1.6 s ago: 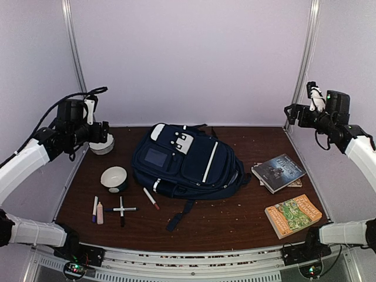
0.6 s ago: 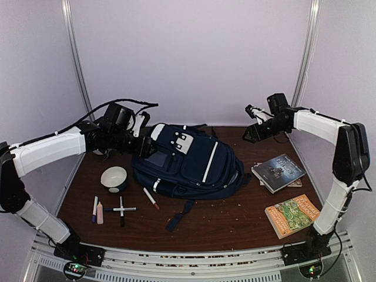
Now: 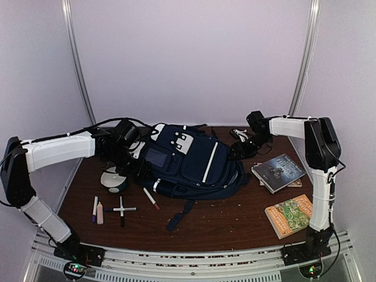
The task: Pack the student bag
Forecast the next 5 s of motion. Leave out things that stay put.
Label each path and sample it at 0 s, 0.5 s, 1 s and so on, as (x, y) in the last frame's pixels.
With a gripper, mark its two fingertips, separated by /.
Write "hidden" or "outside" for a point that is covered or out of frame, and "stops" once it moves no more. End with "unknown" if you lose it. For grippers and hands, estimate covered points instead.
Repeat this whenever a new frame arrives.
navy blue backpack: (187, 162) (192, 159) (196, 156) (197, 156) (197, 156) (197, 156) (197, 153) (196, 151) (195, 152) (193, 154) (192, 155)
robot's left gripper: (137, 176)/(152, 178) (145, 176)/(160, 179) (153, 149)/(167, 152) (146, 139)/(159, 146) (173, 163)/(180, 173) (181, 178)/(187, 187) (176, 172)/(184, 181) (174, 153)/(185, 165) (184, 149)/(196, 162) (177, 151)/(184, 157) (177, 154)/(178, 155)
robot's right gripper: (228, 159)/(237, 159) (231, 163)/(232, 163) (228, 171)/(231, 172) (234, 171)/(238, 169) (247, 169)/(251, 162) (237, 173)/(238, 164) (226, 163)/(226, 161) (216, 140)/(216, 139) (213, 138)/(213, 137) (213, 146)/(214, 145) (209, 167)/(212, 156)

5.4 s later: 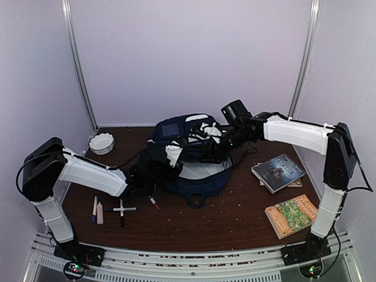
robot's left gripper: (177, 154)/(178, 154) (163, 146)/(178, 154) (158, 179)/(166, 185) (167, 183)/(171, 186) (163, 180)/(164, 181) (152, 175)/(154, 176) (149, 172)/(151, 172) (138, 150)/(148, 156) (167, 133)/(178, 139) (203, 141)/(212, 147) (209, 152)/(218, 158)
robot's right gripper: (200, 161)/(203, 152) (203, 159)/(203, 158) (206, 161)/(206, 160) (209, 161)/(210, 160) (210, 160)/(210, 159) (212, 161)/(213, 160) (213, 160)/(213, 159) (232, 146)/(237, 138) (280, 156)/(292, 152) (289, 169)/(306, 164) (291, 167)/(308, 163)

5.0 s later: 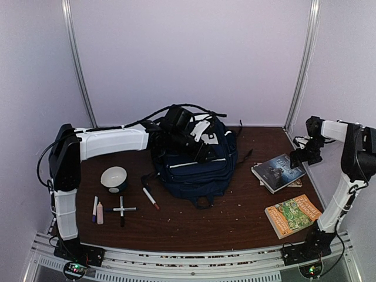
dark Wuthering Heights book: (278, 173) (278, 173) (278, 173) (270, 174) (266, 174) (266, 174) (266, 174) (265, 173) (265, 172) (264, 170) (264, 169)
robot's left gripper: (209, 152)/(217, 158) (211, 153)/(220, 159) (227, 158)/(237, 161) (229, 170)/(238, 172) (221, 175)/(230, 178) (217, 174)/(226, 179) (216, 175)/(225, 181) (213, 173)/(223, 179) (199, 157)/(211, 164) (194, 148)/(207, 155) (193, 147)/(205, 155)
robot's right gripper: (291, 167)/(308, 164) (286, 168)/(300, 166) (286, 167)/(300, 165) (279, 168)/(292, 165) (264, 157)/(278, 153) (275, 161)/(291, 162) (271, 179)/(286, 186) (265, 182)/(276, 195) (264, 176)/(270, 193) (265, 175)/(268, 187) (268, 178)/(270, 185)

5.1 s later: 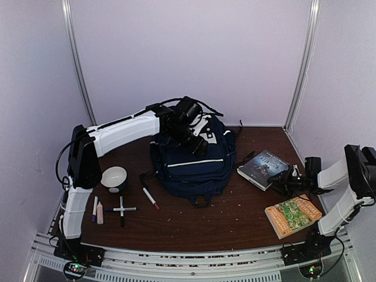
dark Wuthering Heights book: (264, 169) (262, 168) (260, 165) (255, 164) (251, 165) (244, 168) (239, 168) (237, 165) (237, 166) (241, 163) (255, 138)
robot's left gripper: (193, 148)/(205, 155) (190, 151)/(202, 159) (189, 151)/(201, 159) (188, 154)/(199, 162) (187, 155)/(198, 164) (185, 157)/(197, 166) (185, 158)/(196, 167) (185, 168)/(190, 172) (192, 171)/(195, 173) (188, 168)/(195, 172) (183, 159)/(187, 168)
robot's right gripper: (269, 178)/(271, 185) (269, 179)/(270, 183) (272, 169)/(273, 172) (268, 163)/(271, 164) (265, 162)/(267, 162) (255, 168)/(260, 171) (251, 168)/(256, 173) (248, 153)/(250, 159) (243, 162)/(246, 166) (248, 163)/(251, 165) (264, 138)/(267, 139)

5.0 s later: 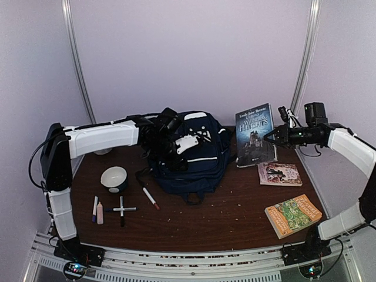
navy blue backpack: (189, 154) (189, 154) (189, 154) (190, 152) (192, 150) (194, 148) (196, 152) (197, 154) (197, 156) stops
dark Wuthering Heights book: (256, 136) (256, 147) (256, 150) (254, 149) (233, 158) (213, 166) (198, 156) (198, 158) (198, 162) stops
robot's left gripper: (183, 160)/(187, 170) (198, 172)/(200, 178) (199, 174)/(200, 176) (201, 154)/(202, 154) (207, 120)/(207, 120) (209, 122)/(209, 122) (210, 124)/(211, 124) (209, 127)/(209, 128) (206, 132)/(206, 132) (203, 131)/(203, 132) (201, 130)/(201, 130)
robot's right gripper: (265, 138)/(267, 139) (265, 148)/(267, 149) (266, 152)/(268, 153) (263, 147)/(265, 150) (248, 168)/(250, 172) (223, 162)/(224, 166) (206, 155)/(207, 159) (206, 154)/(210, 163) (219, 149)/(228, 159) (223, 173)/(225, 169) (207, 178)/(207, 167)

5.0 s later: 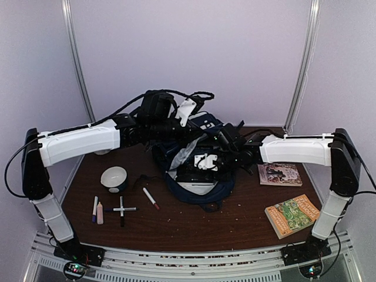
dark Wuthering Heights book: (197, 164) (196, 163) (193, 157) (190, 151) (190, 151) (189, 152) hidden hidden hidden hidden hidden
robot's left gripper: (201, 130)/(201, 130) (199, 131)/(199, 131) (200, 133)/(200, 133) (200, 132)/(200, 133) (197, 131)/(197, 131) (195, 145)/(195, 145) (196, 167)/(200, 170) (193, 162)/(200, 168) (193, 158)/(201, 164) (199, 150)/(207, 155) (200, 153)/(207, 158)
robot's right gripper: (207, 178)/(207, 167) (208, 188)/(206, 173) (205, 172)/(206, 163) (211, 162)/(212, 154) (204, 172)/(207, 160) (244, 205)/(245, 192) (286, 182)/(294, 174) (296, 170)/(306, 168) (292, 173)/(302, 173) (290, 172)/(299, 172) (277, 170)/(285, 166)

